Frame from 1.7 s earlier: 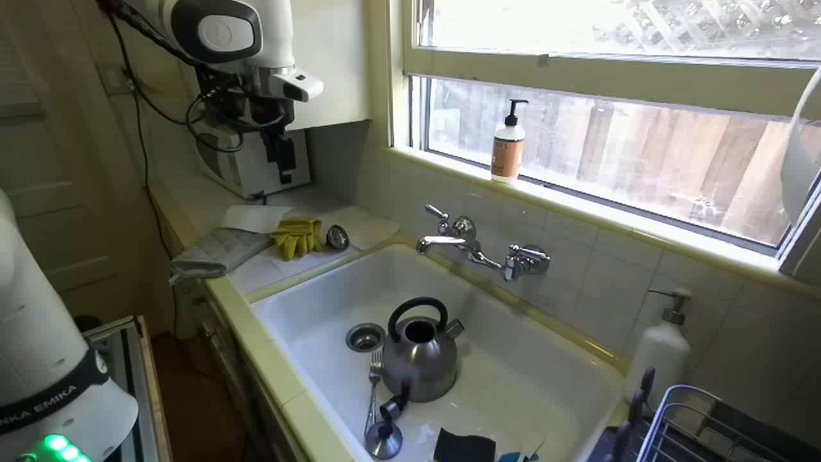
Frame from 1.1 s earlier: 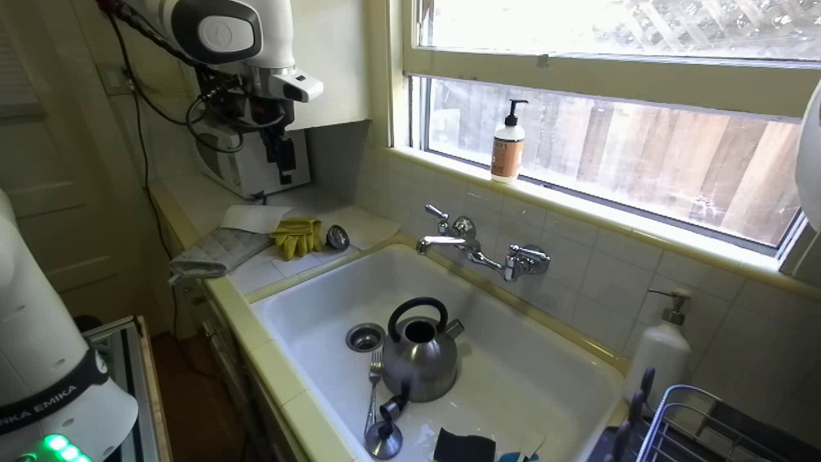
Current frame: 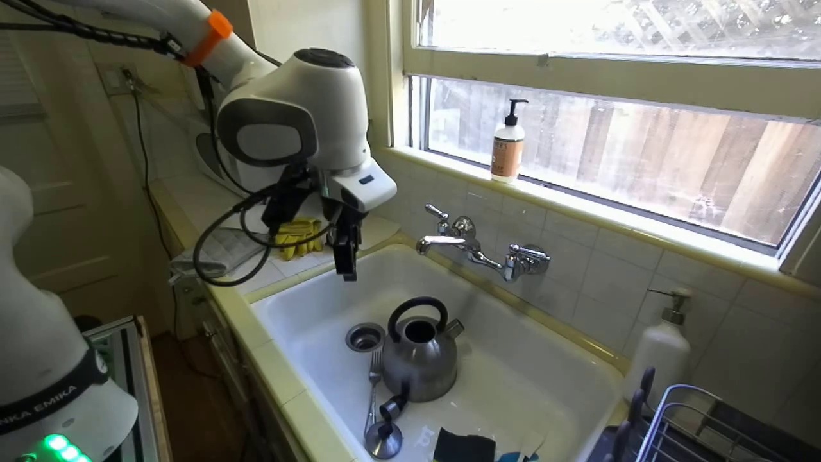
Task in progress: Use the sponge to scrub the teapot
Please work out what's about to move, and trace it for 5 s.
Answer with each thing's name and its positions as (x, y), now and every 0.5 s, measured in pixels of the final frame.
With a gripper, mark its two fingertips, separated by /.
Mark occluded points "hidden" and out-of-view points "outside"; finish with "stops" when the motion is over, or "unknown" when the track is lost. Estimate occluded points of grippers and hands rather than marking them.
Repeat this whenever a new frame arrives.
gripper: (351, 278)/(355, 245) (383, 312)/(391, 274) (411, 348)/(419, 307) (417, 347)/(424, 306) (437, 366)/(444, 324) (466, 412)/(463, 369) (477, 430)/(469, 388) (477, 433)/(468, 391) (474, 454)/(464, 414) outside/(470, 425) outside/(472, 438)

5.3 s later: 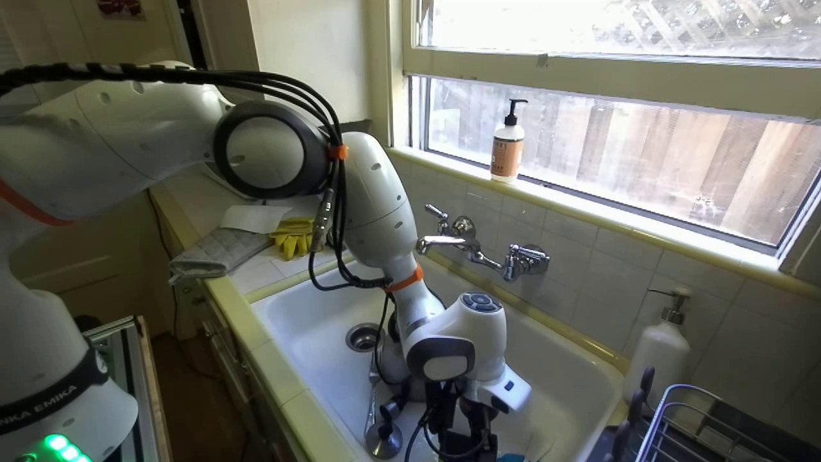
yellow and dark green sponge: (467, 449) (477, 433) (470, 401) (461, 377) (457, 360) (452, 357) (450, 372) (448, 376) (439, 371) (424, 367) (424, 364)
gripper: outside/(476, 444) (492, 447)/(490, 438) (479, 412)/(479, 405) (471, 391)/(472, 384) (470, 370)/(472, 364) (465, 367)/(467, 361) (462, 390)/(464, 383) (459, 394)/(460, 387) (450, 380)/(450, 373) (430, 374)/(430, 367) (431, 375)/(431, 368)

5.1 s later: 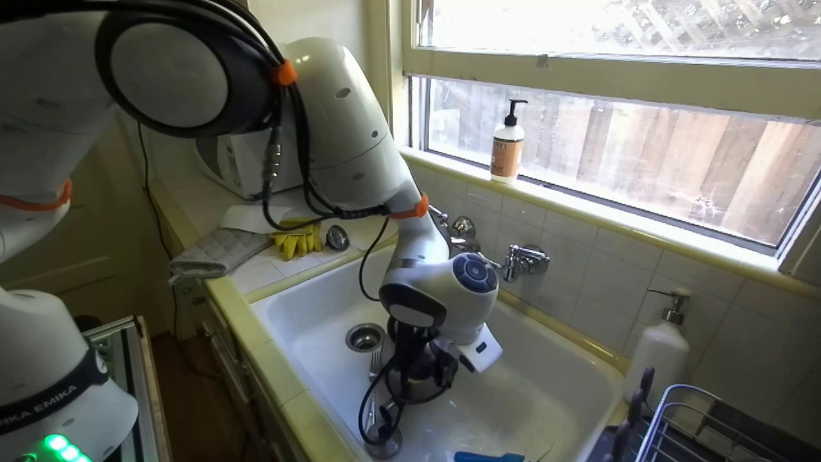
yellow and dark green sponge: (427, 364) (438, 374) (448, 375) (458, 371) (462, 361) (460, 365) (451, 369) (436, 363) (420, 358) (413, 353) (412, 366)
gripper: (437, 377)/(437, 370) (449, 388)/(450, 380) (462, 391)/(463, 384) (473, 385)/(474, 379) (475, 371)/(476, 365) (472, 378)/(473, 371) (461, 386)/(461, 379) (446, 384)/(444, 377) (433, 369)/(432, 363) (425, 351)/(424, 344) (424, 372)/(423, 365)

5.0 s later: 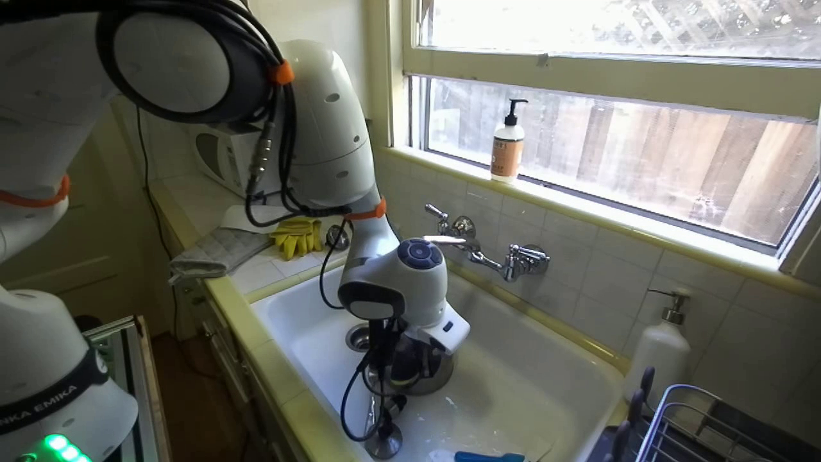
yellow and dark green sponge: (412, 366) (415, 385) (423, 378) (430, 369) (427, 353) (415, 330) (413, 321) (424, 313) (434, 312) stops
gripper: (424, 372)/(423, 365) (426, 397)/(425, 390) (443, 385)/(444, 378) (447, 375)/(447, 368) (446, 363)/(446, 356) (428, 336)/(427, 330) (422, 325)/(421, 318) (433, 318)/(434, 311) (445, 316)/(447, 310) stops

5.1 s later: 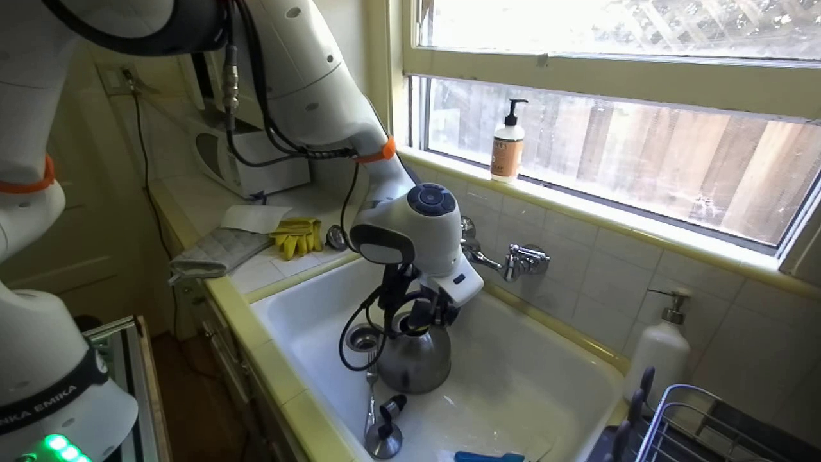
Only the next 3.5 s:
yellow and dark green sponge: (430, 314) (420, 322) (410, 330) (413, 352) (457, 422) stops
gripper: (442, 322)/(442, 315) (431, 321)/(430, 315) (415, 338)/(414, 332) (419, 348)/(412, 328) (426, 345)/(407, 315) (429, 326)/(403, 300) (427, 307)/(399, 285) (421, 296)/(393, 275)

